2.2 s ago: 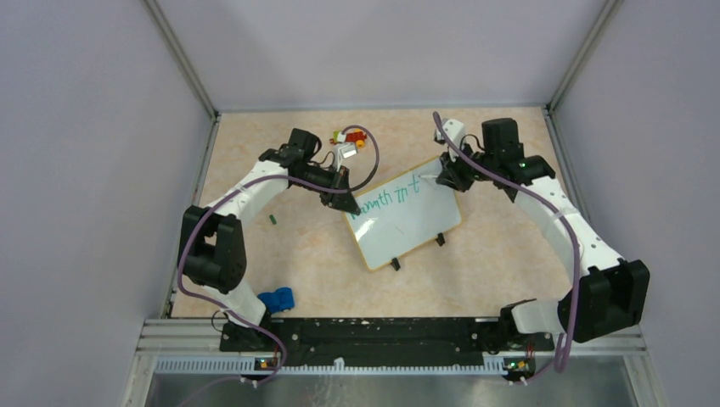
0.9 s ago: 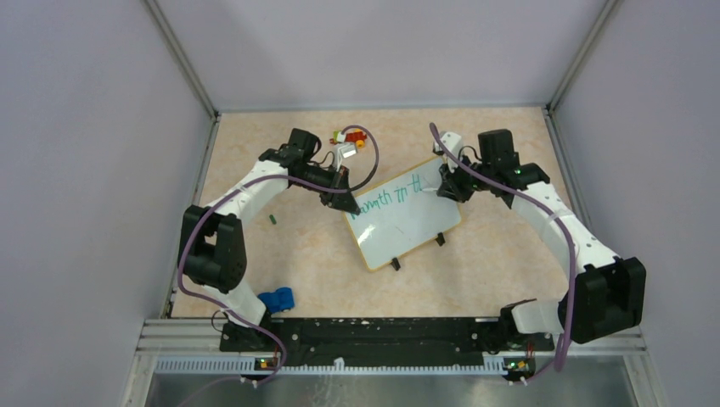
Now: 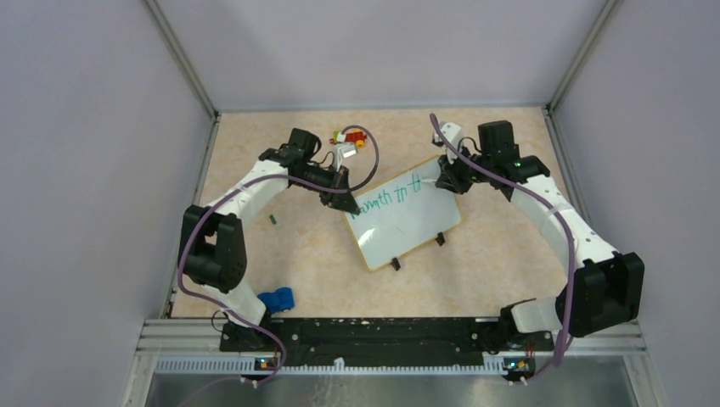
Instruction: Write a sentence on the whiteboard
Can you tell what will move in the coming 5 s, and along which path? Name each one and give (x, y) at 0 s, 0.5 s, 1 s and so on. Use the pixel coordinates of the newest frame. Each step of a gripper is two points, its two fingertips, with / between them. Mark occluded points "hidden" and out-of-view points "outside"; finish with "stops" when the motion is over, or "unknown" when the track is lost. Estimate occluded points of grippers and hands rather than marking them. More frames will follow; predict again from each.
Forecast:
white marker pen: (438, 181) (442, 179) (444, 185) (445, 186) (446, 182) (449, 178) (450, 173) (448, 176) (448, 181) (450, 184) (444, 190)
robot's right gripper: (438, 182)/(438, 182) (442, 180)/(443, 180) (443, 187)/(444, 187) (445, 189)/(445, 189) (446, 184)/(446, 183) (453, 181)/(453, 180) (451, 175)/(451, 174) (446, 177)/(447, 176) (447, 186)/(447, 186) stops

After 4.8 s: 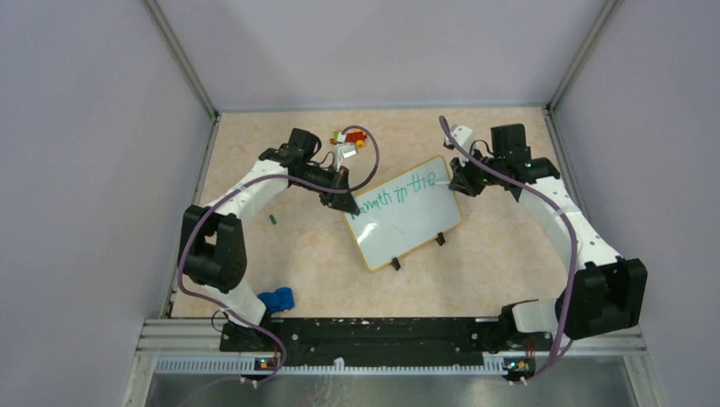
white marker pen: (451, 183) (430, 204) (414, 216) (406, 221) (405, 221) (403, 223) (398, 228) stops
robot's right gripper: (451, 185)/(452, 184) (430, 201)/(431, 200) (411, 223)/(411, 222) (403, 228)/(404, 227) (405, 223)/(406, 222) (403, 224)/(403, 223) (399, 228)/(399, 227) (399, 228)/(399, 227) (405, 225)/(405, 224) (407, 228)/(407, 227) (403, 233)/(403, 232)

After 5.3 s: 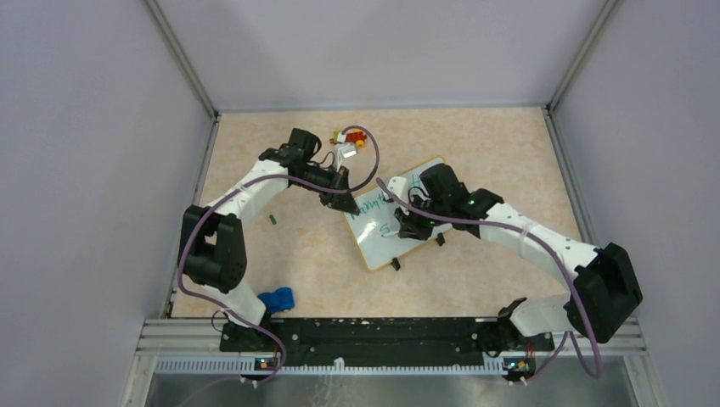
white marker pen: (399, 233) (408, 222) (407, 221) (408, 220) (411, 218) (414, 217) (416, 216) (420, 223) (423, 219) (422, 214) (424, 226)
robot's right gripper: (400, 233)/(400, 232) (408, 223)/(409, 222) (408, 222)/(408, 221) (410, 220)/(411, 219) (411, 228)/(411, 227) (419, 227)/(420, 226) (418, 217)/(418, 216) (421, 228)/(421, 227) (424, 222)/(424, 221) (422, 214)/(422, 213) (425, 227)/(426, 226)

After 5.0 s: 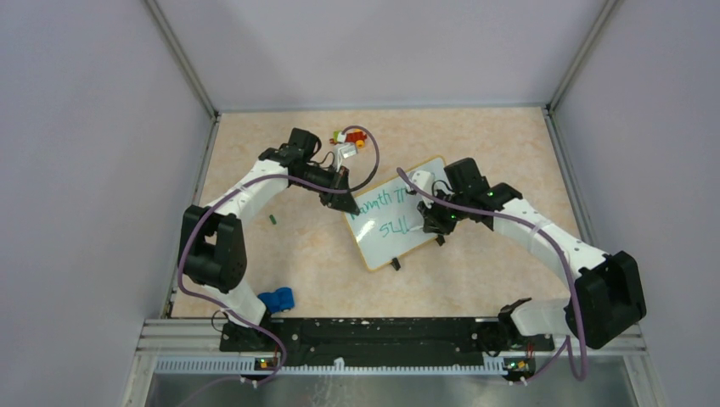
white marker pen: (424, 227) (422, 218) (426, 213) (429, 219) (430, 223) (428, 217) (427, 212) (424, 206) (418, 209) (414, 212) (411, 211)
robot's left gripper: (359, 211)/(359, 212) (359, 211)/(359, 212) (359, 211)/(359, 212) (359, 211)/(359, 212) (359, 211)/(359, 212) (359, 212)/(359, 212) (358, 211)/(359, 212) (347, 195)/(354, 200) (271, 173)/(285, 174) (260, 203)/(275, 206) (267, 212)/(282, 216)
robot's right gripper: (426, 227)/(426, 226) (423, 218)/(423, 217) (427, 213)/(428, 212) (428, 218)/(429, 217) (429, 224)/(430, 224) (433, 217)/(434, 216) (433, 217)/(433, 216) (425, 207)/(425, 206) (418, 209)/(419, 208) (416, 213)/(416, 213) (413, 213)/(414, 212)

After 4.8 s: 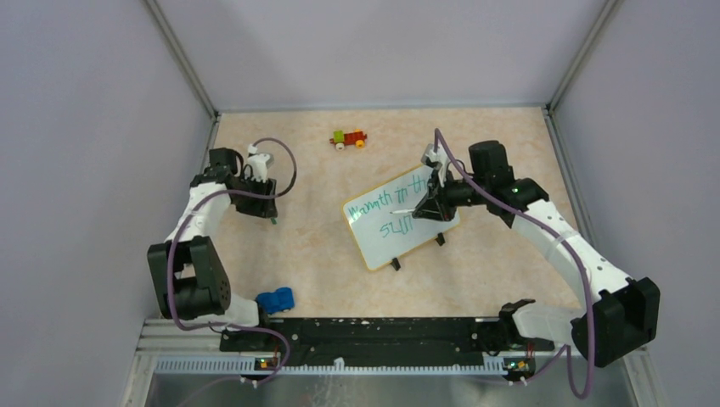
white marker pen: (412, 210) (411, 211) (411, 213) (411, 214) (411, 214) (411, 214) (411, 214) (412, 213) (412, 183) (400, 147) (375, 146)
green marker cap: (272, 219) (280, 224) (287, 229) (287, 229) hidden hidden hidden (285, 228) hidden (303, 143) (308, 144)
robot's left gripper: (262, 210)/(277, 214) (272, 212)/(286, 217) (276, 215)/(289, 221) (284, 202)/(291, 218) (285, 220)/(287, 238) (285, 225)/(287, 233) (288, 228)/(289, 229) (293, 223)/(294, 225) (301, 163)/(303, 164) (305, 135)/(306, 135) (304, 135)/(304, 135)
robot's right gripper: (414, 212)/(414, 212) (413, 213)/(413, 213) (413, 214)/(413, 214) (412, 216)/(412, 215) (412, 216)/(412, 215) (413, 217)/(413, 217) (413, 218)/(413, 217) (414, 215)/(414, 214) (412, 185)/(413, 184) (407, 136)/(408, 135) (374, 145)/(375, 144)

